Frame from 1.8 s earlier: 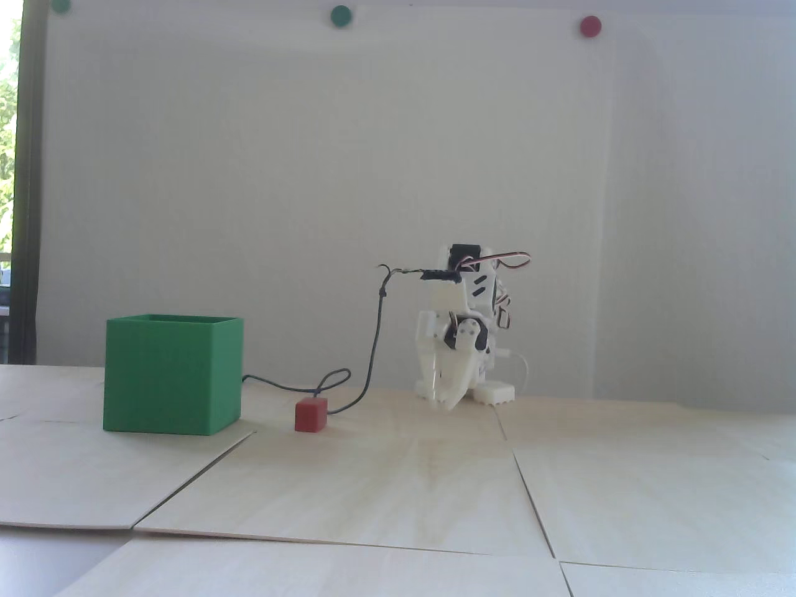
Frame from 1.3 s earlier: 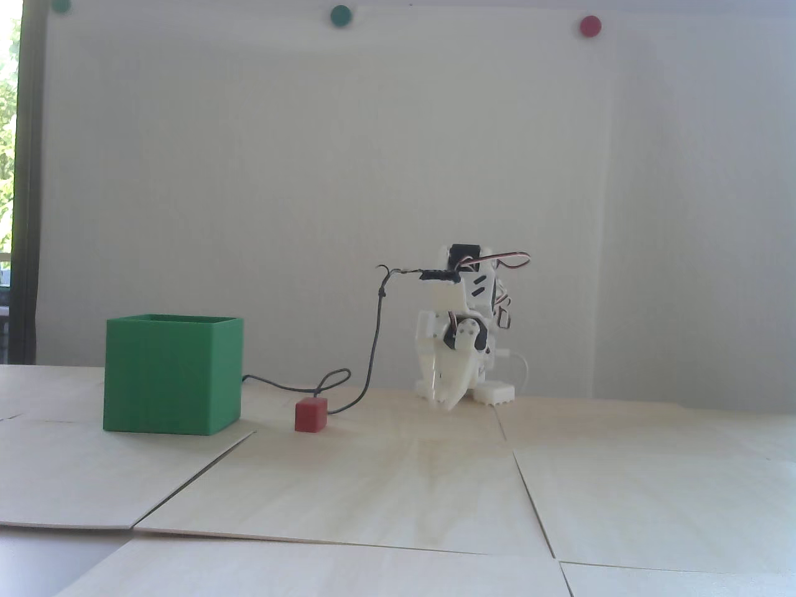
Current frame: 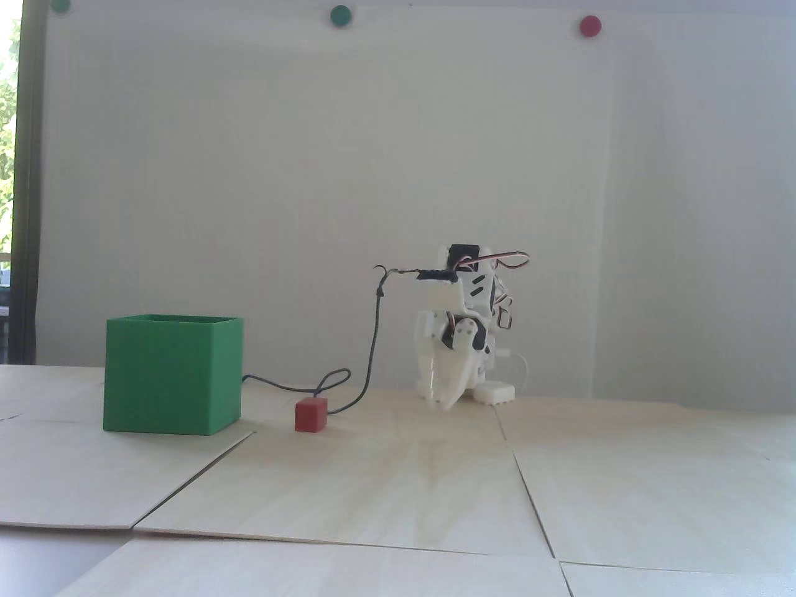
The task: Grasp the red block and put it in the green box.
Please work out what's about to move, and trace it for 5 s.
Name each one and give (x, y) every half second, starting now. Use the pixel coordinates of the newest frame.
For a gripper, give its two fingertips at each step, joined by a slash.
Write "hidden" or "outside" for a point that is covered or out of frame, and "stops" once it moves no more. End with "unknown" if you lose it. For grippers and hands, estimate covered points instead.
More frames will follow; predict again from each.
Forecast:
gripper: (437, 401)/(437, 401) (426, 369)/(426, 369) (396, 339)/(396, 339) (355, 362)/(355, 362) (354, 375)/(354, 375) (341, 388)/(341, 388) (328, 397)/(328, 397) (360, 366)/(360, 366) (330, 374)/(330, 374) (327, 380)/(328, 380) (330, 382)/(330, 382)

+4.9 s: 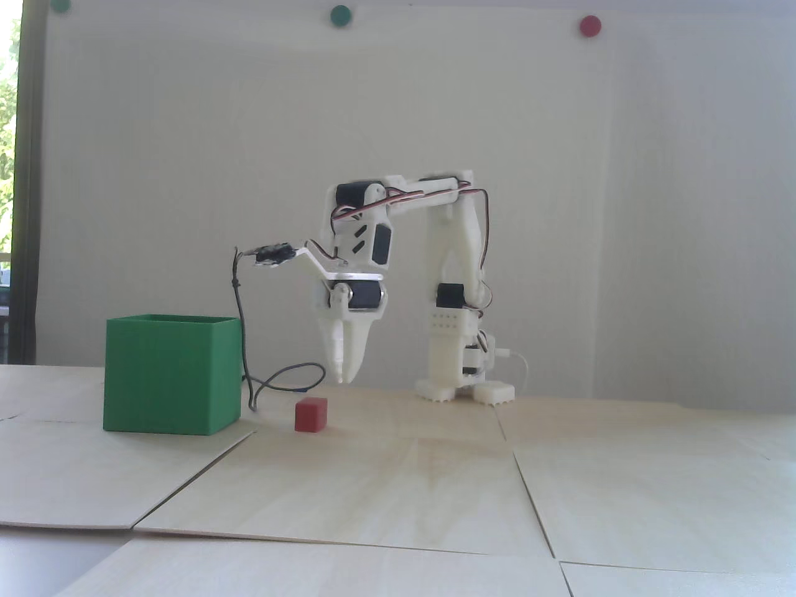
gripper: (330, 382)/(331, 382) (329, 381)/(329, 381) (348, 378)/(348, 378) (344, 390)/(344, 390) (358, 389)/(358, 389) (358, 387)/(359, 387) (362, 390)/(398, 394) (357, 389)/(404, 395) (372, 375)/(413, 381) (361, 374)/(399, 380) (344, 392)/(376, 399)

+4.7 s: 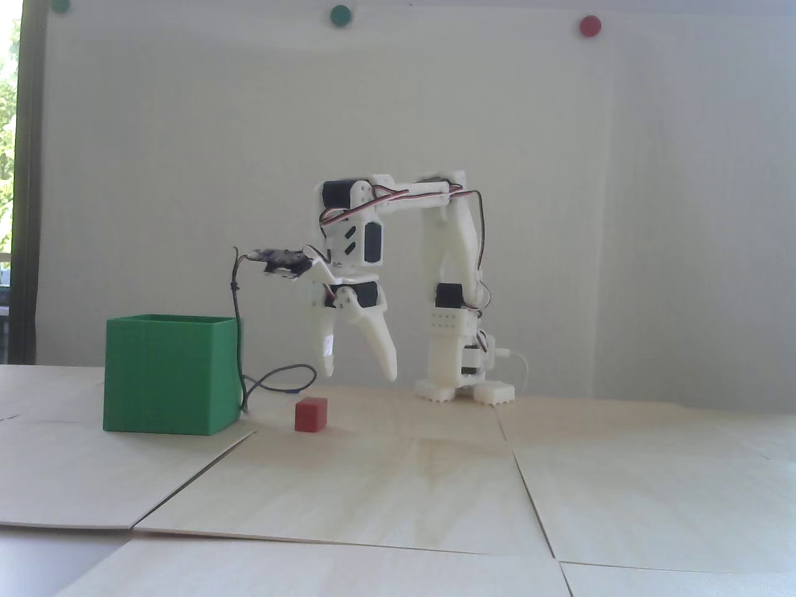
gripper: (339, 380)/(374, 388) (352, 410)/(384, 419) (332, 403)/(360, 410) (321, 400)/(347, 407) (311, 398)/(332, 405) (307, 399)/(327, 407) (295, 420)/(312, 428) (296, 420)/(304, 425) (313, 428)/(332, 433) (323, 434)/(341, 436) (348, 402)/(367, 406)

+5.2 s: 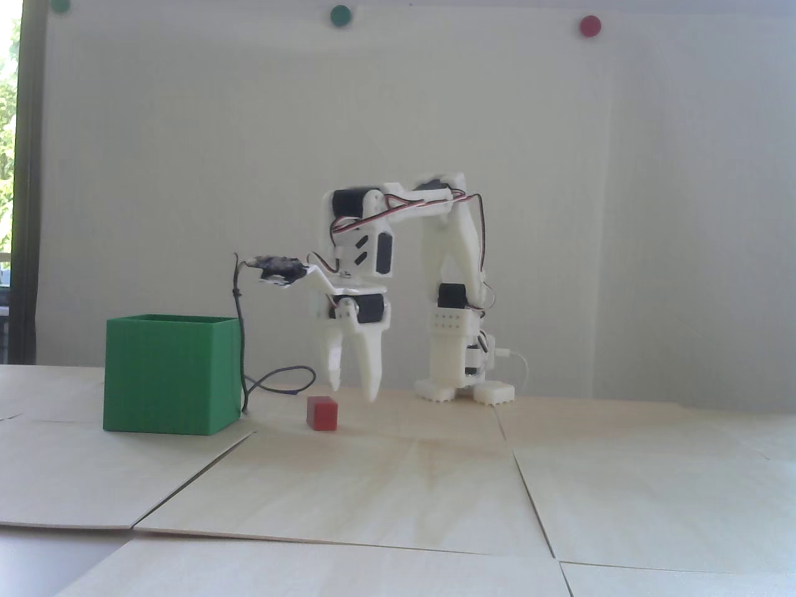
red block: (322, 413) (322, 413) (322, 413) (322, 413) (322, 413) (322, 413) (322, 413) (322, 413) (319, 413) (322, 401) (267, 322)
gripper: (341, 397)/(358, 402) (332, 395)/(345, 400) (324, 394)/(333, 399) (328, 398)/(340, 405) (325, 398)/(336, 405) (313, 409)/(322, 416) (312, 409)/(321, 416) (319, 410)/(330, 418) (323, 411)/(331, 416) (321, 410)/(327, 414) (254, 330)/(256, 328)

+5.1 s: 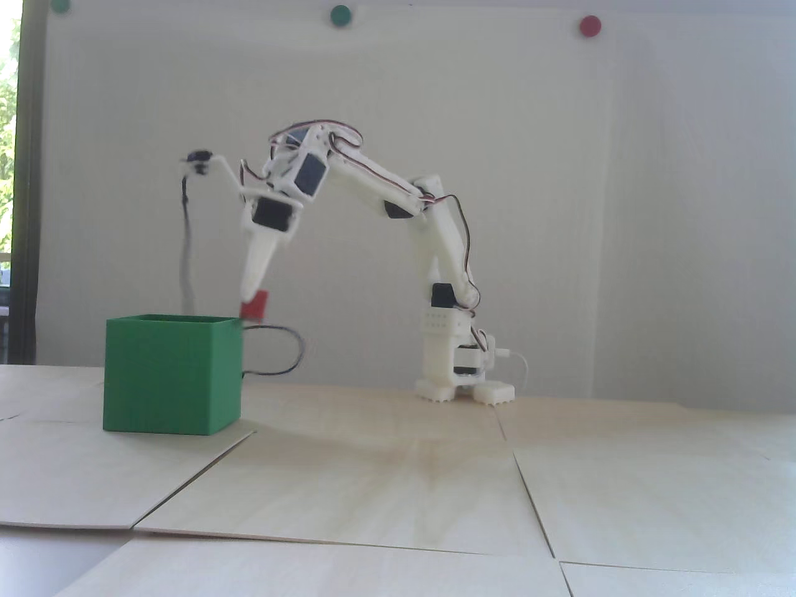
red block: (252, 303) (188, 254) hidden hidden hidden hidden hidden hidden hidden hidden hidden
gripper: (237, 308)/(238, 304) (178, 247)/(176, 238) (168, 234)/(168, 228) (284, 283)/(284, 283) (418, 391)/(418, 391) (448, 410)/(448, 410) (439, 403)/(439, 403) stops

